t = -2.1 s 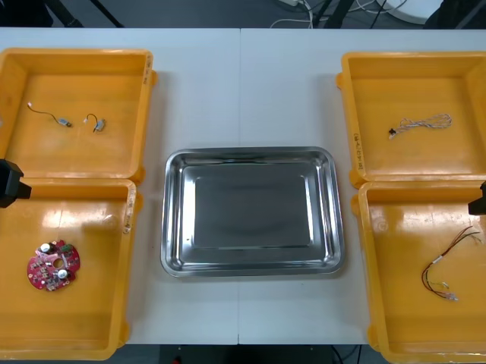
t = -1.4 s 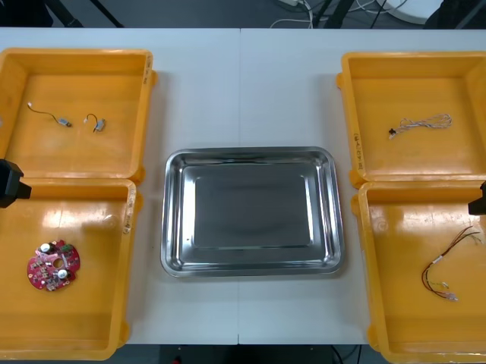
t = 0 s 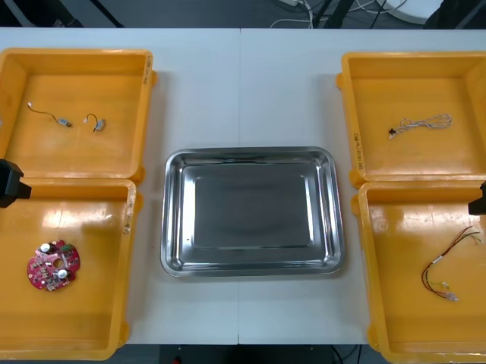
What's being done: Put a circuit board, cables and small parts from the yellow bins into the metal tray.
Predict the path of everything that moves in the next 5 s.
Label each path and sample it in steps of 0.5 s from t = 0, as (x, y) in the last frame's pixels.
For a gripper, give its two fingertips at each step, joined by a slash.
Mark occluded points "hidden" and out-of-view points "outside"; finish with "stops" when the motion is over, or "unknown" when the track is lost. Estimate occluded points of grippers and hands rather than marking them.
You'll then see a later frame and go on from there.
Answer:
left gripper: (29, 194)/(21, 174) (29, 194)/(21, 174) (29, 194)/(21, 174) (29, 194)/(21, 174) (29, 194)/(21, 174) (29, 194)/(21, 174) (29, 197)/(21, 177) (26, 201)/(17, 182) (24, 211)/(12, 193) (39, 224)/(24, 209) (55, 240)/(39, 225)
right gripper: (470, 210)/(481, 187) (470, 210)/(481, 187) (470, 210)/(481, 187) (470, 210)/(481, 187) (470, 210)/(481, 187) (470, 210)/(481, 187) (470, 210)/(481, 187) (468, 206)/(480, 184) (457, 216)/(470, 196) (443, 234)/(459, 216) (434, 245)/(451, 229)

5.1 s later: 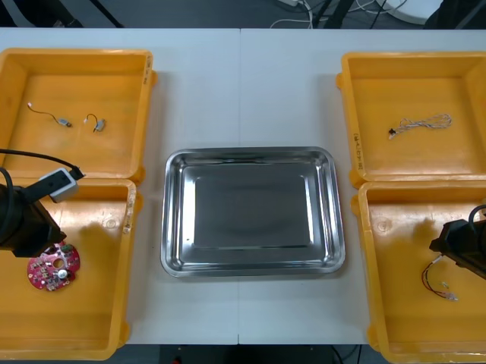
red round circuit board: (54, 265) (54, 265) (54, 265) (55, 265) (57, 265) (54, 265) (41, 254) (36, 234) (67, 229) (117, 232) (163, 238)
red, black and yellow wire harness: (446, 265) (446, 265) (446, 265) (444, 264) (442, 262) (447, 255) (465, 234) (480, 207) (484, 180) (476, 168) (444, 167)
left gripper: (58, 243)/(42, 228) (59, 250)/(42, 236) (64, 262)/(47, 245) (65, 264)/(50, 248) (64, 263)/(52, 248) (60, 262)/(50, 248) (46, 250)/(37, 237) (42, 229)/(33, 216) (74, 223)/(65, 210) (123, 227)/(116, 214) (169, 233)/(163, 220)
right gripper: (432, 247)/(450, 231) (425, 251)/(446, 240) (419, 252)/(445, 257) (423, 253)/(443, 260) (429, 254)/(440, 259) (441, 252)/(446, 255) (461, 236)/(465, 239) (475, 205)/(479, 208) (482, 185)/(484, 188) (480, 183)/(482, 183) (455, 185)/(459, 182)

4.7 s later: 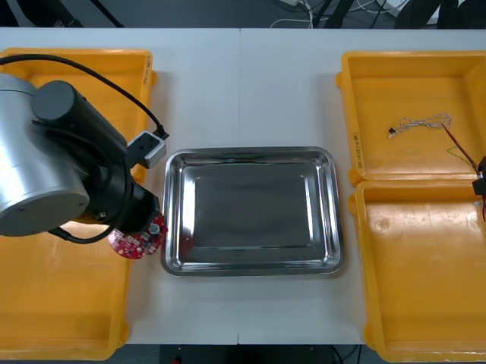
red round circuit board: (137, 234) (176, 241) (198, 249) (205, 245) stops
red, black and yellow wire harness: (469, 168) (431, 170) (409, 184) (398, 189) (396, 189) (396, 189) (396, 189) (396, 189) (392, 191) (361, 201) (313, 210)
left gripper: (144, 228)/(137, 215) (182, 236)/(176, 224) (202, 243)/(198, 231) (210, 239)/(205, 228) (212, 239)/(207, 227) (213, 239)/(207, 225) (215, 239)/(205, 223) (216, 239)/(204, 220) (211, 218)/(198, 199) (186, 178)/(180, 156) (150, 149)/(149, 126)
right gripper: (475, 184)/(479, 181) (444, 188)/(447, 185) (421, 202)/(425, 198) (412, 205)/(416, 201) (411, 206)/(415, 201) (411, 206)/(415, 201) (411, 206)/(415, 201) (411, 206)/(415, 201) (406, 207)/(410, 203) (377, 215)/(381, 210) (327, 221)/(330, 217)

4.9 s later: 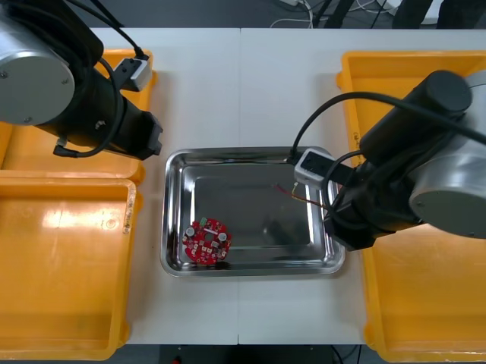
red, black and yellow wire harness: (317, 207) (300, 221) (284, 235) (281, 242) (278, 248) stops
left gripper: (157, 152)/(156, 129) (122, 138)/(121, 115) (87, 124)/(87, 100) (69, 116)/(66, 93) (62, 117)/(58, 96) (68, 124)/(64, 105) (72, 128)/(69, 111) (73, 129)/(69, 113) stops
right gripper: (331, 219)/(334, 215) (312, 230)/(315, 225) (293, 240)/(295, 236) (289, 249)/(291, 244) (285, 257)/(288, 252) (283, 265)/(288, 252) (280, 261)/(288, 242) (294, 227)/(302, 207) (313, 184)/(320, 163) (343, 154)/(349, 132) (387, 130)/(393, 107)

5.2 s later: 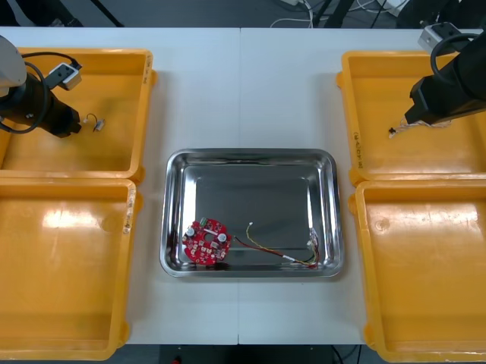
small silver part with long black wire: hidden hidden hidden hidden (65, 105) (100, 101) (141, 135) hidden hidden hidden hidden
left gripper: (73, 131)/(68, 117) (69, 127)/(68, 121) (69, 124)/(67, 118) (67, 114)/(65, 108) (76, 99)/(75, 93) (113, 97)/(112, 91) (157, 131)/(156, 125) (193, 168)/(193, 162) (200, 185)/(201, 179) (206, 192)/(207, 185) (207, 194)/(209, 183)
right gripper: (408, 120)/(415, 96) (430, 121)/(432, 93) (446, 115)/(449, 92) (441, 104)/(469, 107) (432, 96)/(459, 104) (420, 100)/(443, 115) (419, 99)/(434, 118) (415, 105)/(425, 126) (407, 110)/(416, 132) (404, 118)/(410, 131) (405, 123)/(407, 128)

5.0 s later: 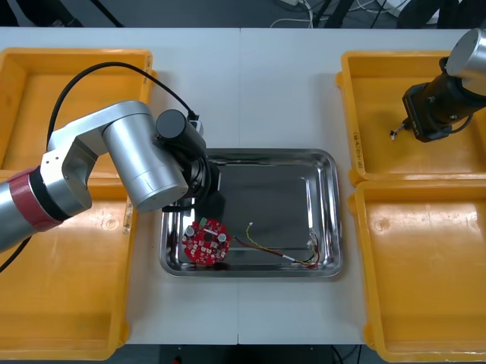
bundled white cable: (418, 123) (424, 111) (433, 105) (428, 97) (392, 111) (347, 130) (310, 147) (303, 159) (296, 171) (292, 174) (288, 178)
left gripper: (207, 194)/(209, 183) (205, 193)/(208, 177) (194, 172)/(198, 154) (158, 142)/(162, 118) (135, 132)/(139, 109) (116, 128)/(120, 107) (100, 126)/(104, 106) (97, 128)/(102, 110) (94, 131)/(99, 115) (97, 130)/(101, 113) (100, 128)/(103, 111)
right gripper: (405, 123)/(407, 128) (413, 110)/(416, 115) (425, 100)/(429, 105) (427, 90)/(431, 95) (392, 108)/(397, 110) (349, 133)/(354, 132) (314, 156)/(318, 152) (308, 167)/(312, 163) (303, 179)/(306, 174) (299, 182)/(303, 177) (296, 185)/(299, 180)

